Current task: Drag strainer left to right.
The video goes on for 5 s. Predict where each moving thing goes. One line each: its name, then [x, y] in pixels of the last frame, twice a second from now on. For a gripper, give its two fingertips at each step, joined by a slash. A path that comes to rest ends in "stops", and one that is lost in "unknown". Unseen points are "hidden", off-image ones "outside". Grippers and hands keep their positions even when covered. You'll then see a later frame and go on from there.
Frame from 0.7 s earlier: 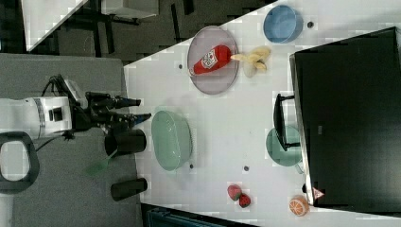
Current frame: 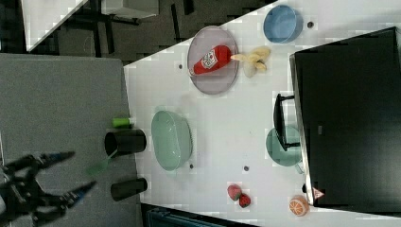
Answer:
green oval strainer: [172, 140] [172, 140] [172, 140] [172, 140] [174, 139] [178, 137] [181, 136] [196, 135] [212, 134] [225, 132] [237, 130]
robot gripper: [75, 153]/[96, 182] [108, 151]/[124, 177] [138, 146]/[147, 170] [155, 130]/[160, 152] [166, 126]/[170, 148] [176, 124]/[179, 148] [186, 122]/[188, 148] [203, 119]/[205, 147] [221, 117]/[223, 146] [236, 115]/[238, 147] [248, 114]/[250, 147]

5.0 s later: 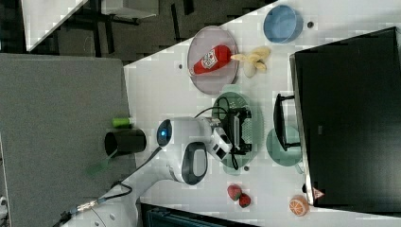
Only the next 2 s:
robot gripper: [251, 114]/[252, 147] [221, 113]/[228, 144] [192, 113]/[203, 140] [161, 117]/[174, 145] [132, 126]/[143, 157]

